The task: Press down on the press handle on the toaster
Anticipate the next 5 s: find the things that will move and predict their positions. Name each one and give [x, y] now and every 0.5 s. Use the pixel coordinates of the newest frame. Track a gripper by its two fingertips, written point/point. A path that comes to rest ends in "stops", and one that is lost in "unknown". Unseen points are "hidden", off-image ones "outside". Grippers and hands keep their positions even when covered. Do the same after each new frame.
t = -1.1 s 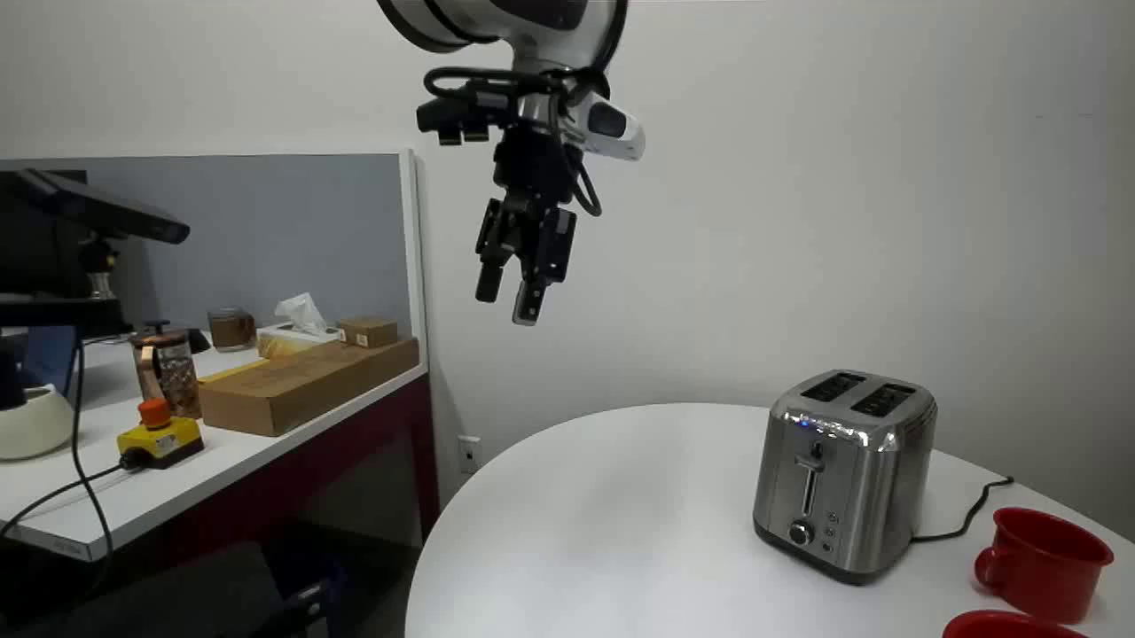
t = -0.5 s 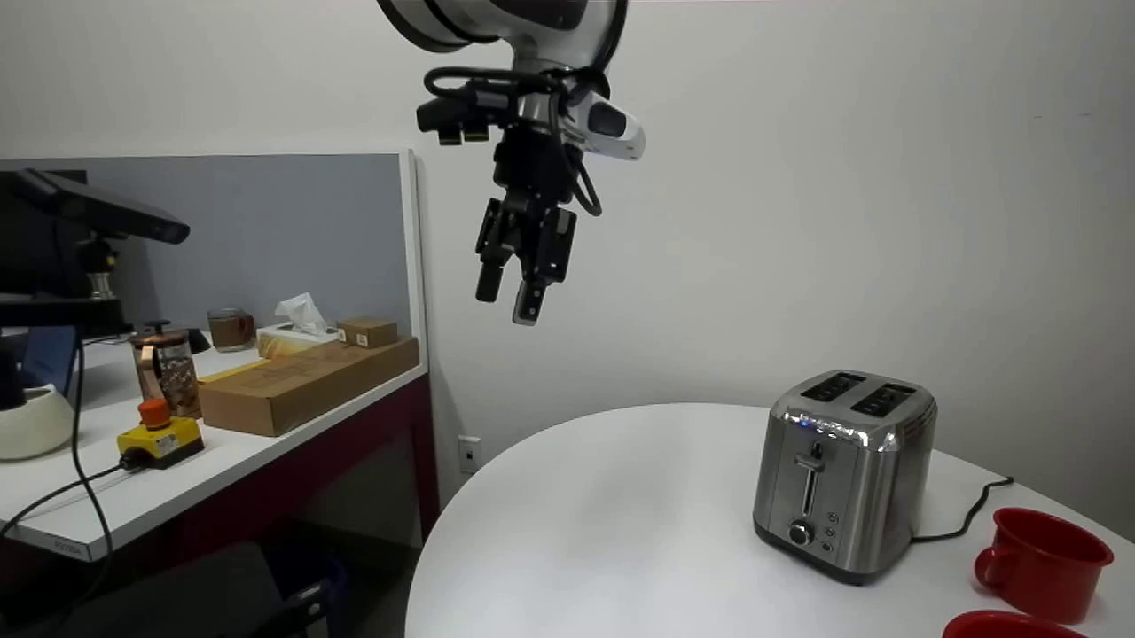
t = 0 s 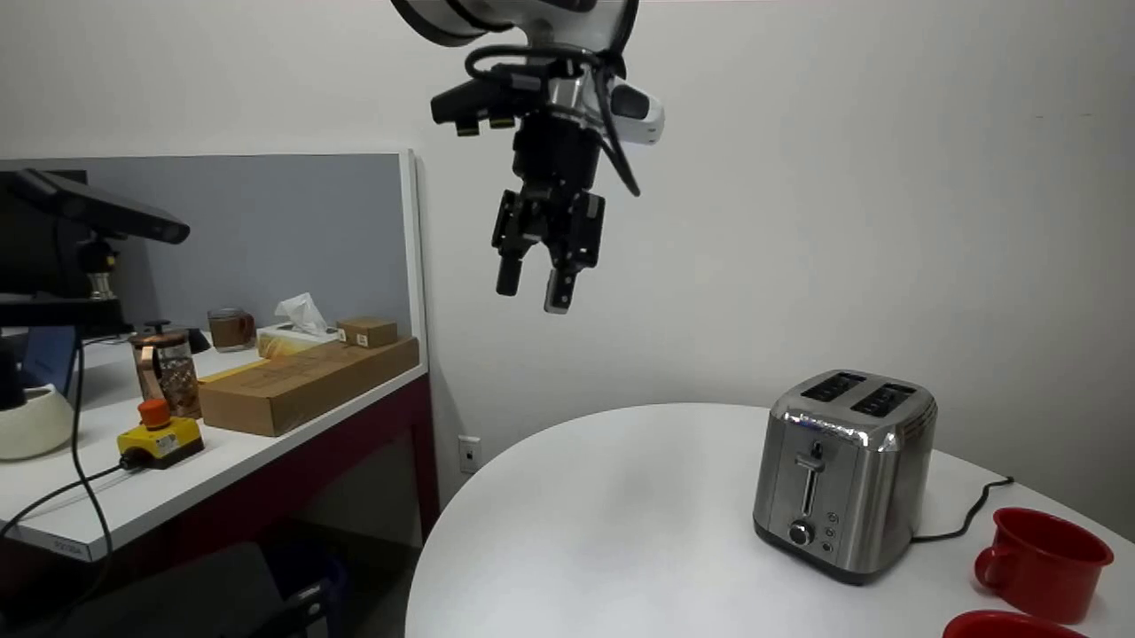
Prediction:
silver toaster press handle: [809, 463] [809, 463] [809, 463] [809, 463] [809, 463] [809, 463] [809, 463] [809, 463] [806, 479] [804, 496] [802, 512]
gripper: [555, 314]/[508, 298] [704, 280]/[624, 283] [770, 287]/[691, 291] [827, 310]/[757, 312] [796, 362]/[775, 359] [773, 390]/[772, 390] [795, 422]/[794, 421] [802, 446]/[801, 446] [819, 477]/[818, 477] [815, 494]/[814, 494] [808, 512]/[807, 512]

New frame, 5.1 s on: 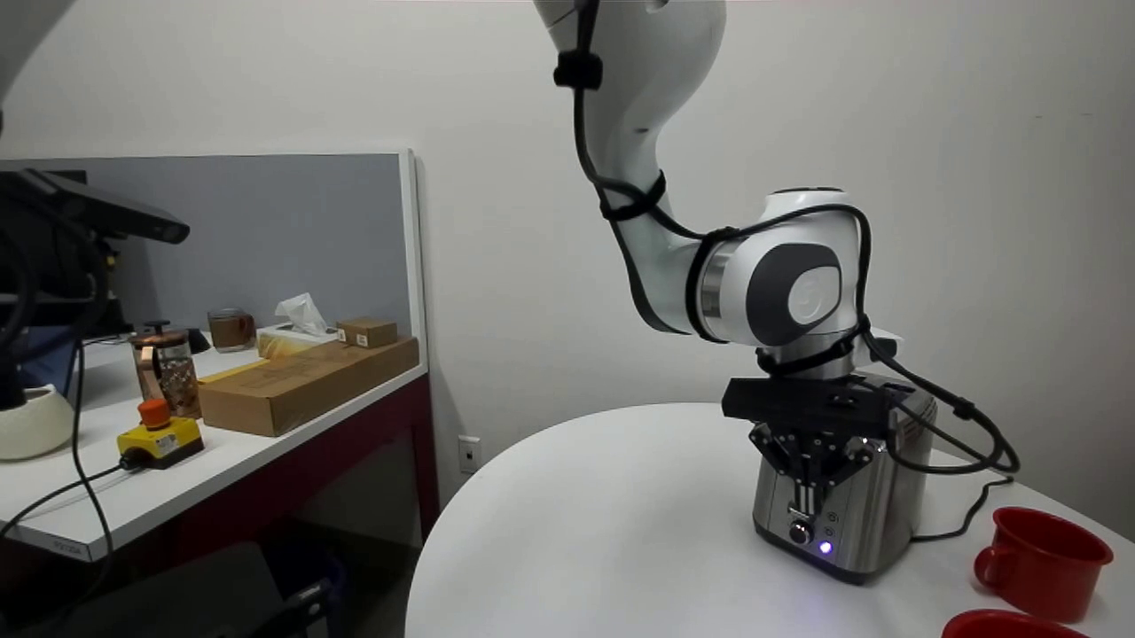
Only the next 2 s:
gripper: [808, 512]/[807, 512] [805, 514]/[783, 507] [787, 476]/[721, 447] [780, 407]/[694, 378] [780, 358]/[688, 347]

